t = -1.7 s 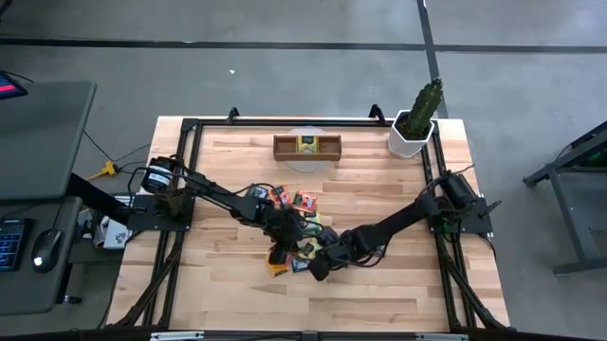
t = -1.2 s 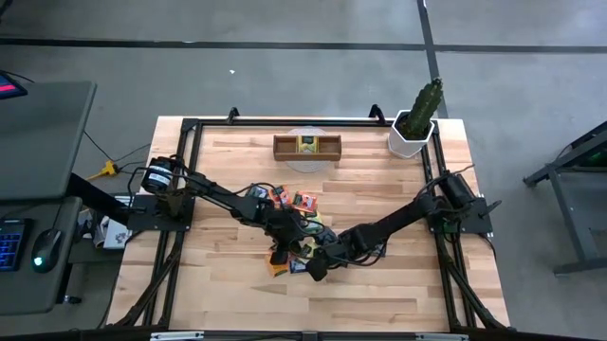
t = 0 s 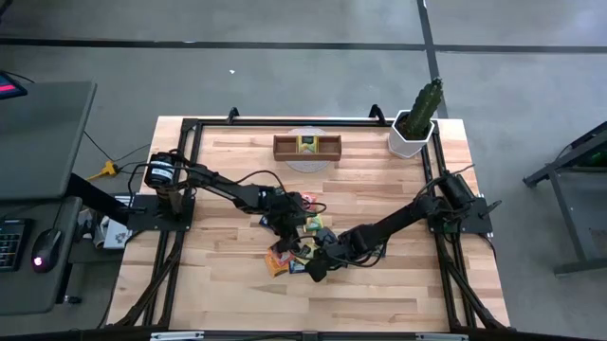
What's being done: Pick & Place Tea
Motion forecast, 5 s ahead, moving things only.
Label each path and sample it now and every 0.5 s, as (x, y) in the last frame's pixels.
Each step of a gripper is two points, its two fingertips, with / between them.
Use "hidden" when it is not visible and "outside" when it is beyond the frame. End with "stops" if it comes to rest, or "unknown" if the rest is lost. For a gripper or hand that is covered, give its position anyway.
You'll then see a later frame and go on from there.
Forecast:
yellow tea bag: (305, 250) (305, 250) (305, 250) (303, 249) (303, 248) (303, 250) (304, 252) (304, 218) (304, 175) (304, 148) (306, 147)
robot's left gripper: (300, 241)/(300, 250) (302, 239)/(304, 247) (300, 244)/(302, 252) (302, 243)/(303, 250) (302, 244)/(303, 246) (302, 245)/(302, 245) (303, 245)/(303, 245) (304, 235)/(304, 235) (294, 185)/(294, 185) (293, 137)/(293, 137) (299, 133)/(299, 133)
robot's right gripper: (324, 259)/(324, 259) (323, 258)/(323, 258) (322, 257)/(322, 257) (318, 254)/(318, 254) (318, 254)/(318, 254) (317, 254)/(317, 254) (318, 243)/(318, 243) (328, 230)/(328, 230) (381, 202)/(381, 202) (399, 195)/(399, 195) (390, 209)/(390, 209)

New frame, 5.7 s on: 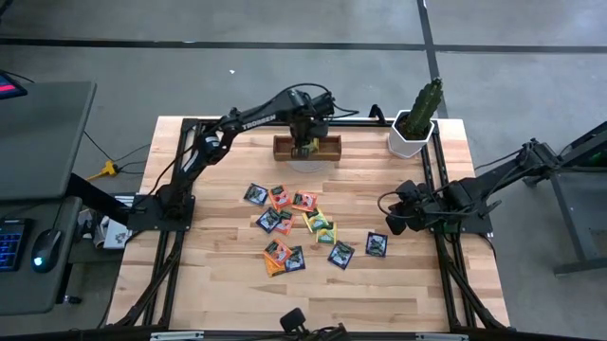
robot's left gripper: (303, 141)/(303, 141) (304, 135)/(304, 139) (303, 126)/(302, 134) (314, 145)/(314, 145) (319, 150)/(319, 150) (316, 146)/(316, 146) (314, 151)/(314, 151) (311, 147)/(311, 147) (308, 142)/(308, 142) (314, 148)/(314, 148) (312, 148)/(312, 148)

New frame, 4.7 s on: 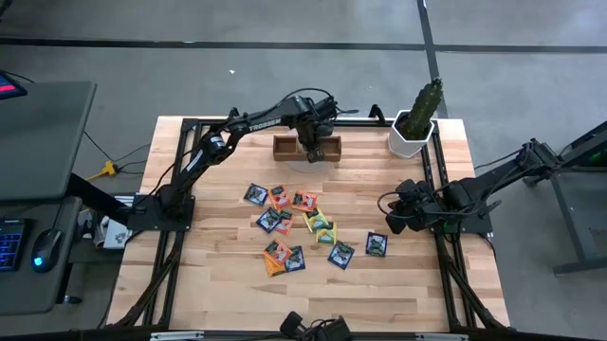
robot's left gripper: (312, 148)/(312, 148) (315, 139)/(315, 139) (316, 159)/(316, 159) (313, 161)/(313, 161) (324, 158)/(324, 158) (343, 173)/(343, 173) (338, 176)/(338, 176) (305, 205)/(305, 205) (294, 215)/(294, 215) (294, 222)/(294, 222) (300, 224)/(300, 224)
robot's right gripper: (389, 205)/(389, 205) (387, 205)/(387, 205) (360, 215)/(360, 215) (350, 222)/(350, 222) (350, 220)/(350, 220) (353, 216)/(353, 216) (367, 204)/(367, 204) (346, 212)/(346, 212) (324, 225)/(324, 225) stops

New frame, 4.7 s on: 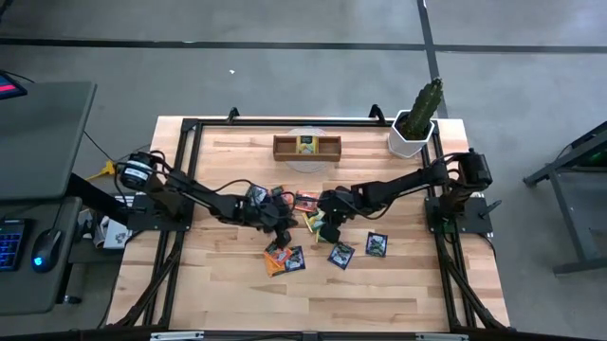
robot's left gripper: (298, 223)/(298, 224) (300, 223)/(300, 223) (300, 223)/(300, 223) (303, 218)/(304, 219) (301, 216)/(306, 219) (294, 220)/(300, 222) (297, 217)/(304, 219) (305, 220)/(311, 222) (307, 217)/(308, 217) (307, 218)/(307, 218) (309, 210)/(309, 210)
robot's right gripper: (322, 221)/(322, 221) (322, 224)/(322, 224) (323, 228)/(323, 228) (324, 228)/(324, 228) (324, 227)/(324, 227) (322, 227)/(322, 227) (320, 227)/(320, 227) (320, 227)/(320, 227) (320, 227)/(320, 227) (319, 225)/(319, 224) (336, 208)/(338, 204)

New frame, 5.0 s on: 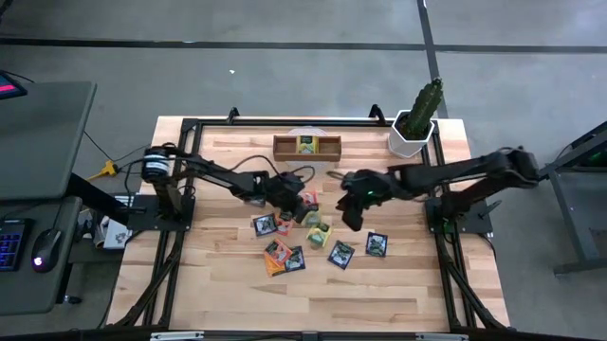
yellow tea bag: (311, 217) (315, 191) (306, 144) stops
robot's left gripper: (309, 210)/(309, 210) (316, 192)/(316, 192) (305, 141)/(305, 141) (306, 139)/(306, 139) (304, 137)/(304, 137) (304, 144)/(304, 144) (305, 140)/(307, 146) (309, 121)/(309, 127) (304, 163)/(304, 164) (309, 225)/(309, 225) (316, 239)/(316, 239)
robot's right gripper: (336, 208)/(338, 204) (349, 195)/(351, 190) (349, 194)/(351, 190) (349, 192)/(351, 188) (349, 192)/(351, 188) (349, 193)/(351, 188) (350, 193)/(352, 189) (351, 193)/(353, 189) (357, 190)/(359, 186) (352, 206)/(355, 203) (347, 210)/(349, 208)

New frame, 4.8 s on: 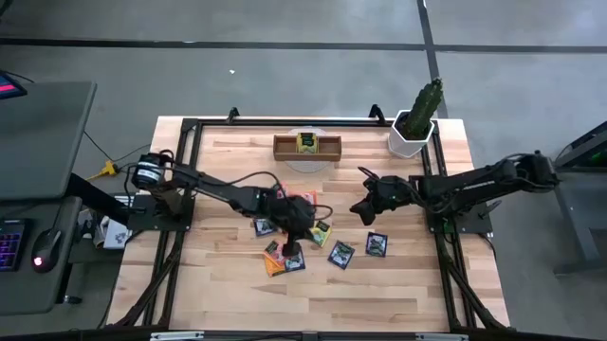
yellow tea bag: (319, 232) (320, 234) (321, 235) (322, 237) (322, 237) (322, 237) (322, 237) (322, 237) (323, 233) (324, 219) (314, 166)
robot's left gripper: (314, 237)/(314, 237) (317, 242)/(317, 242) (315, 241)/(315, 241) (313, 243)/(313, 243) (313, 243)/(313, 243) (313, 243)/(313, 243) (312, 244)/(312, 244) (313, 244)/(313, 244) (307, 226)/(307, 231) (266, 188)/(267, 194) (257, 184)/(258, 189)
robot's right gripper: (349, 210)/(351, 209) (344, 213)/(347, 211) (333, 220)/(339, 216) (337, 228)/(343, 223) (337, 229)/(343, 224) (333, 228)/(338, 223) (327, 234)/(332, 230) (330, 231)/(330, 231) (332, 232)/(332, 232) (332, 220)/(332, 220) (325, 165)/(325, 165)

